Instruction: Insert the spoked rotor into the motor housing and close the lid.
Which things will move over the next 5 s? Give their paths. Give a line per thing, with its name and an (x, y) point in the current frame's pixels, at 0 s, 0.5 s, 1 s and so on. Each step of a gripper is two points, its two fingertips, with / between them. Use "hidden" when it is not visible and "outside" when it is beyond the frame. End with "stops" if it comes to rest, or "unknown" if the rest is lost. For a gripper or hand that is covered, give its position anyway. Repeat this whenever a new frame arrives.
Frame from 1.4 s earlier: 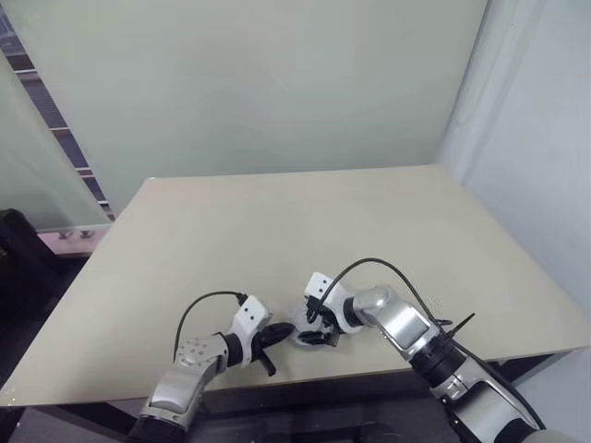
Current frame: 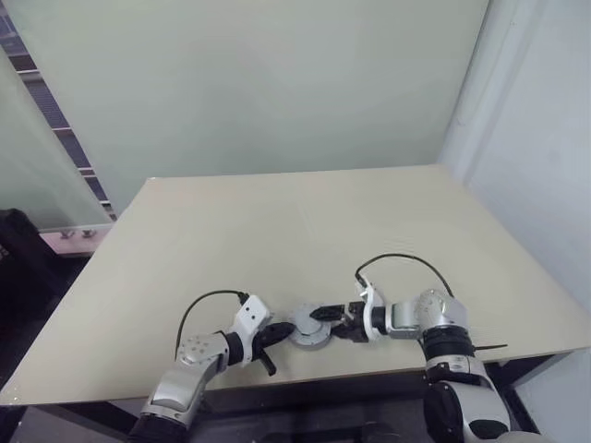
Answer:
round gray motor housing: (309, 327) (306, 326) (304, 324) (296, 325) (285, 318) (279, 305) (275, 299) (276, 297) (276, 296) (254, 286) (220, 275)
left gripper: (288, 324)/(295, 327) (284, 322)/(289, 325) (280, 318)/(286, 325) (254, 297)/(276, 303) (253, 294)/(260, 293) (257, 290)/(260, 282) (264, 291)/(268, 277) (266, 290)/(271, 277) (269, 290)/(273, 278) (250, 283)/(253, 271) (221, 273)/(223, 261)
right gripper: (325, 330)/(309, 315) (321, 327)/(314, 318) (319, 324)/(315, 317) (313, 325)/(309, 319) (304, 321)/(300, 314) (299, 311)/(296, 303) (296, 304)/(292, 295) (296, 302)/(291, 292) (297, 299)/(291, 289) (304, 288)/(289, 288) (309, 279)/(286, 299)

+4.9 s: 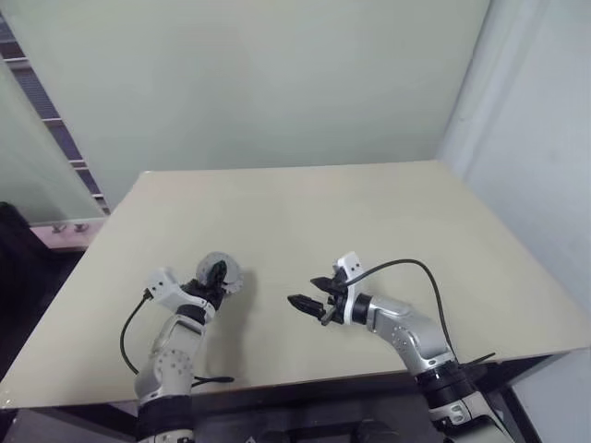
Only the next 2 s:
round gray motor housing: (220, 274) (219, 281) (216, 286) (214, 291) (213, 294)
left gripper: (221, 272)/(223, 260) (220, 277)/(223, 266) (224, 274)/(238, 272) (230, 270)/(256, 278) (242, 272)/(275, 286)
right gripper: (310, 280)/(287, 297) (306, 278)/(284, 305) (322, 273)/(299, 298) (342, 267)/(319, 288) (358, 267)/(335, 285)

